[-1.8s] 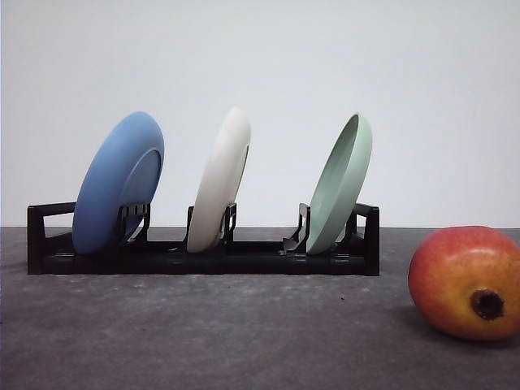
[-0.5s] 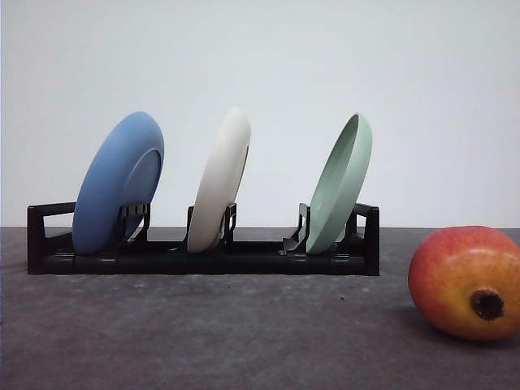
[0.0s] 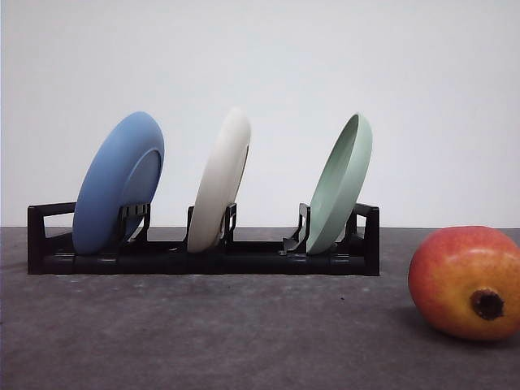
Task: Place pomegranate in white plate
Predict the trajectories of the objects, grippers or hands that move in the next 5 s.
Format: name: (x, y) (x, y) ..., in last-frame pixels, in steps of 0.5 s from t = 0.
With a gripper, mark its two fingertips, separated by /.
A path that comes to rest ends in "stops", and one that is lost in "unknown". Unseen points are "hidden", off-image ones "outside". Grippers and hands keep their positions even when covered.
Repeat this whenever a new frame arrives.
white plate: (219, 180) (219, 180) (219, 180) (219, 180) (219, 180) (219, 180) (222, 155) (225, 123) (210, 63) (186, 55) (168, 146)
left gripper: outside outside outside (196, 62)/(247, 31) (212, 120)/(264, 98) (226, 133)/(256, 127) (233, 102)/(257, 100) (238, 64)/(260, 63) (243, 25)/(265, 24) outside (232, 103)/(253, 117)

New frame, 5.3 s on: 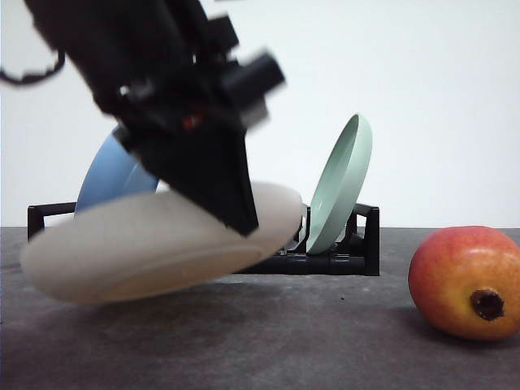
white plate: (162, 243) (176, 307) (180, 319) stops
red-orange pomegranate: (469, 283) (469, 283) (469, 283) (469, 283) (469, 283) (469, 283) (469, 283) (470, 283) (471, 284) (444, 223) (369, 203)
left gripper: (232, 215)/(249, 235) (256, 319)/(281, 343) (265, 304)/(319, 330) (302, 138)/(379, 149) outside outside outside outside outside outside outside
right gripper: outside outside outside outside outside (440, 171)/(518, 195) (422, 223)/(518, 241) (410, 265)/(518, 276) (405, 290)/(513, 297) (383, 227)/(488, 234) (313, 203)/(412, 213)

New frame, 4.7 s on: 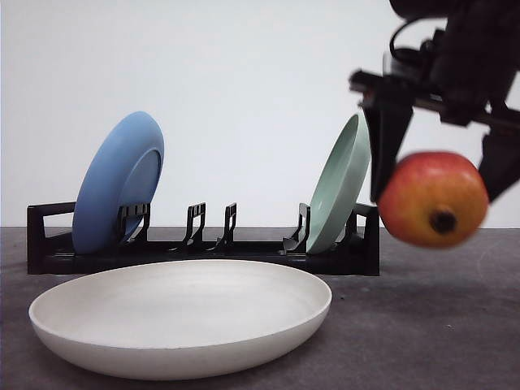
red-orange pomegranate: (433, 199) (313, 206) (221, 217) (205, 242) (190, 266) (191, 270) (193, 271) stops
right gripper: (375, 202)/(478, 209) (258, 203)/(355, 217) (169, 211)/(264, 230) (155, 239)/(258, 260) (141, 267)/(253, 289) (173, 160)/(280, 196) (193, 93)/(297, 136) outside outside outside outside

